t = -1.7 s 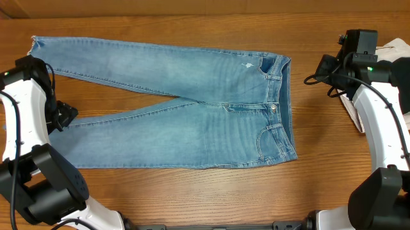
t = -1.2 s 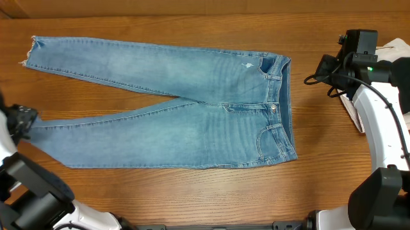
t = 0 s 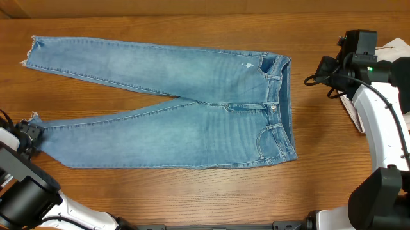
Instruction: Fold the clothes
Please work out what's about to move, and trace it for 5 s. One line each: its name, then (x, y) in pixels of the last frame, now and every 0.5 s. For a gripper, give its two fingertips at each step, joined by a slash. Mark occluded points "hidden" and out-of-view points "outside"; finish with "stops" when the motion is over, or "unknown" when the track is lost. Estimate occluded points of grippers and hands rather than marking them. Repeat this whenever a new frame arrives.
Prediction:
blue jeans: (177, 107) (179, 107) (172, 111) (169, 112) (166, 113) (164, 114) (164, 114) (161, 112) (153, 104) (151, 101) (151, 101)
robot's left gripper: (28, 153)/(37, 134) (39, 156)/(39, 156) outside (5, 172)/(7, 158) (55, 163)/(57, 159) (58, 163)/(61, 159) (50, 154)/(56, 147) (58, 139)/(63, 132) (65, 137)/(69, 132) (84, 129)/(90, 124) (86, 131)/(95, 123)
robot's right gripper: (318, 71)/(333, 76) (318, 72)/(333, 77) (318, 72)/(333, 77) (318, 73)/(333, 78) (315, 80)/(329, 85) (295, 105)/(312, 112) (283, 139)/(300, 149) (281, 155)/(287, 159) (291, 118)/(291, 118) (314, 114)/(317, 117) (277, 119)/(292, 127)

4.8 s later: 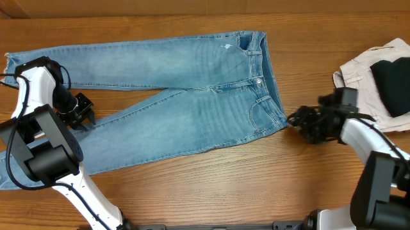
blue jeans: (151, 101) (151, 101) (163, 100) (210, 103) (210, 104) (210, 104) (210, 104) (209, 105) (213, 109) (219, 113) (220, 113)
robot's left gripper: (87, 130)/(94, 124) (86, 131)/(95, 123) (90, 132)/(99, 125) (107, 115)/(113, 111) (118, 84)/(118, 84) (120, 83)/(120, 83) (115, 65)/(115, 65) (104, 91)/(114, 86) (107, 92)/(115, 90) (99, 110)/(108, 107) (89, 155)/(102, 144)
robot's right gripper: (287, 120)/(300, 131) (277, 120)/(288, 126) (305, 103)/(306, 104) (334, 102)/(335, 103) (333, 105)/(334, 105) (333, 106)/(334, 106) (333, 106)/(333, 106) (332, 107)/(333, 108) (333, 115)/(333, 116) (348, 118)/(349, 119) (348, 118)/(349, 119)

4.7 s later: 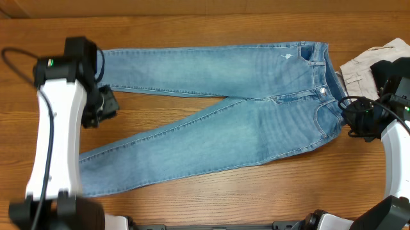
blue jeans: (220, 113) (220, 113) (220, 113) (220, 113) (219, 114) (217, 115) (215, 116) (217, 121) (220, 122) (219, 109) (217, 96)
robot's left gripper: (96, 122)/(106, 118) (85, 178)/(99, 161) (67, 209)/(73, 182) (70, 210)/(72, 186) (70, 193)/(70, 193) (57, 166)/(57, 166) (44, 153)/(44, 153) (41, 137)/(41, 137) (63, 125)/(63, 125) (38, 138)/(38, 138) (40, 83)/(41, 83)
robot's right gripper: (348, 118)/(349, 119) (348, 118)/(349, 119) (348, 118)/(349, 119) (348, 118)/(349, 119) (348, 118)/(349, 119) (349, 118)/(350, 118) (350, 128)/(351, 129) (350, 139)/(351, 140) (348, 149)/(348, 149) (351, 151)/(352, 151) (361, 108)/(361, 109)

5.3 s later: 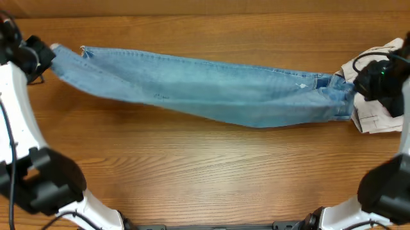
robot's left gripper: (47, 58)/(47, 58) (59, 65)/(59, 65) (53, 75)/(53, 75) (55, 79)/(55, 79) (55, 73)/(56, 73) (63, 87)/(63, 87) (69, 87)/(69, 87) (67, 75)/(84, 52) (52, 85)/(80, 71) (53, 90)/(81, 85) (67, 82)/(82, 80)
robot's right gripper: (355, 86)/(356, 87) (350, 63)/(350, 63) (347, 68)/(347, 68) (344, 68)/(345, 68) (342, 69)/(342, 69) (342, 69)/(342, 69) (342, 69)/(342, 70) (341, 71)/(342, 71) (341, 73)/(342, 73) stops

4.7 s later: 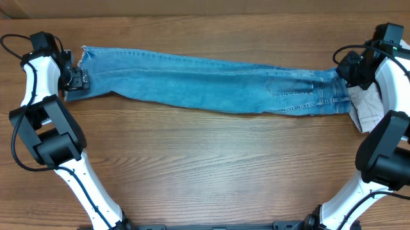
blue jeans: (214, 84) (214, 84) (214, 82) (215, 80) (217, 78) (218, 79) (218, 79) (218, 79) (218, 83) (217, 96) (214, 103)
robot's left gripper: (58, 89)/(85, 85) (71, 82)/(79, 81) (75, 81)/(75, 81) (66, 38)/(66, 38) (56, 41)/(76, 32) (60, 60)/(87, 49) (70, 65)/(94, 58) (82, 70)/(107, 63) (97, 70)/(97, 69) (78, 115)/(79, 114) (68, 124)/(75, 119)
robot's right gripper: (342, 75)/(343, 75) (342, 76)/(343, 76) (342, 76)/(343, 76) (343, 74)/(343, 74) (344, 70)/(344, 71) (344, 70)/(344, 71) (344, 73)/(345, 73) (344, 73)/(345, 74) (344, 74)/(345, 75) (338, 78)/(339, 78) (339, 60)/(349, 66)

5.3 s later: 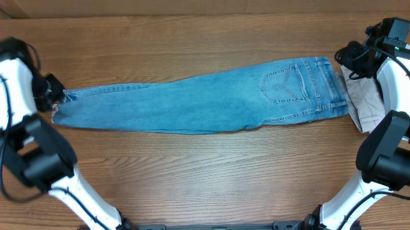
blue jeans: (217, 100) (216, 100) (215, 101) (215, 101) (215, 101) (215, 101) (215, 101) (215, 101) (211, 100) stops
robot's left gripper: (47, 108)/(57, 99) (26, 116)/(54, 93) (58, 127)/(80, 112) (73, 123)/(75, 122) (55, 113)/(79, 98) (53, 110)/(73, 100) (59, 113)/(73, 106) (66, 109)/(66, 109) (47, 92)/(47, 92) (43, 86)/(44, 85) (37, 84)/(40, 82)
robot's right gripper: (339, 56)/(350, 63) (331, 80)/(343, 87) (322, 96)/(333, 102) stops

